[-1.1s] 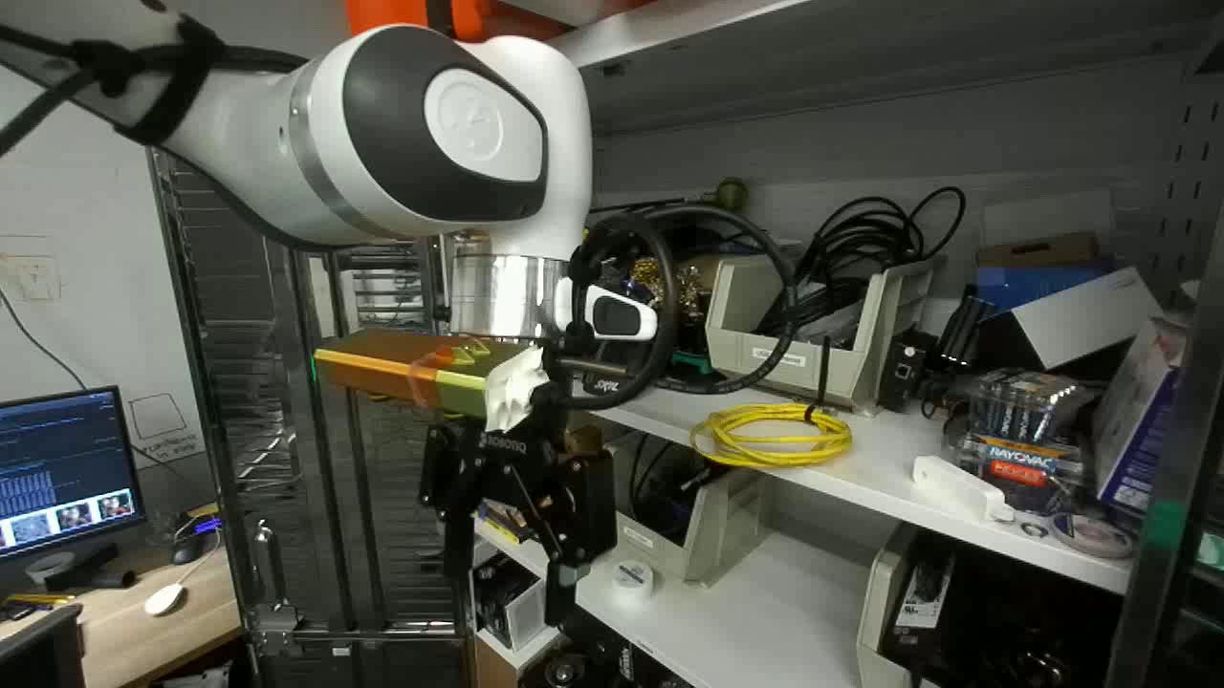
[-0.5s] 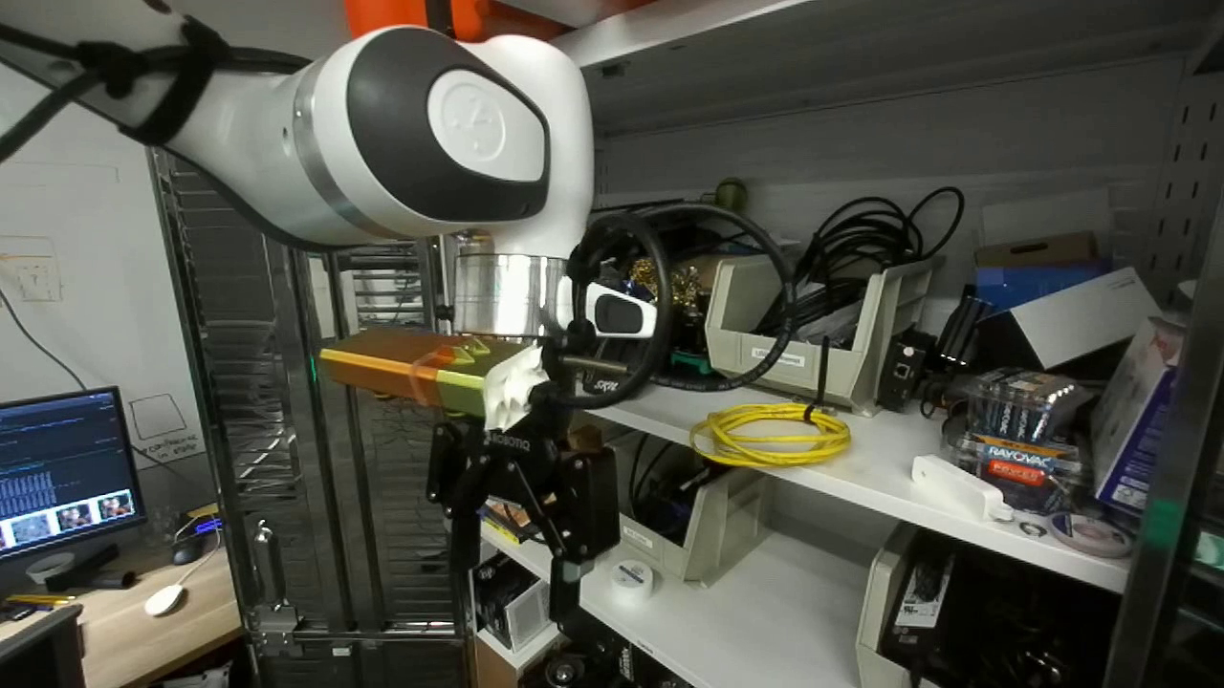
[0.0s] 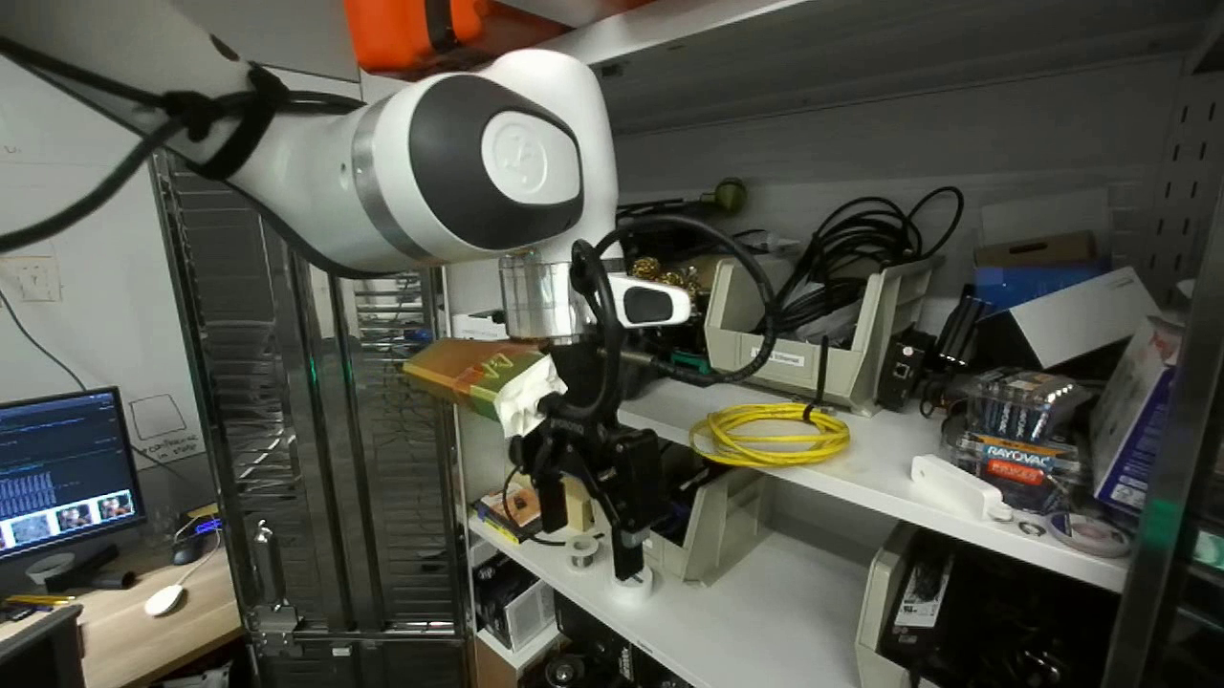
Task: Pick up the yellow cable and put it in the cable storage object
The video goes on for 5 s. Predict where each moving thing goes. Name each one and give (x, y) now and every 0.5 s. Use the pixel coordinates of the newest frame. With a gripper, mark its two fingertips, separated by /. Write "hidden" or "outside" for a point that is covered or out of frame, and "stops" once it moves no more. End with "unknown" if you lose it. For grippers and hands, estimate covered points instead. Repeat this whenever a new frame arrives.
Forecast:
coiled yellow cable: (771, 436) (771, 436) (771, 436) (771, 436) (771, 436) (771, 436) (765, 433) (742, 433) (699, 437) (675, 416) (708, 348)
gripper: (627, 570)/(557, 529) (687, 489)/(629, 455) (771, 489)/(722, 437) (800, 466)/(759, 410) (803, 469)/(764, 415) (792, 479)/(754, 429) (790, 476)/(768, 446) (768, 460)/(765, 455) (725, 472)/(721, 468) (692, 448)/(689, 444) (725, 381)/(723, 375)

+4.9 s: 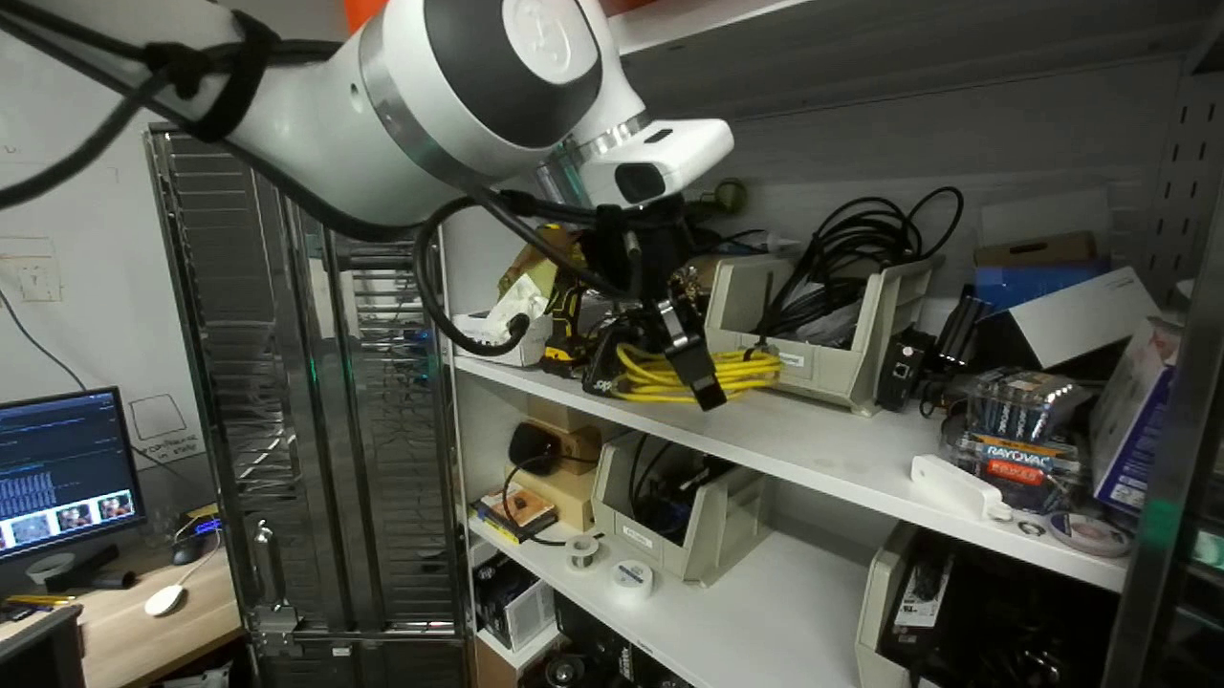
coiled yellow cable: (696, 373) (745, 292) (783, 243) (795, 228) (799, 252) (805, 285) (808, 300) stops
gripper: (715, 403)/(712, 398) (757, 320)/(755, 314) (803, 280)/(801, 275) (813, 248)/(811, 243) (820, 269)/(818, 265) (829, 284)/(821, 271) (818, 291)/(794, 261) (793, 276)/(761, 249) (722, 347)/(682, 321) (640, 410)/(588, 381) (599, 422)/(539, 394)

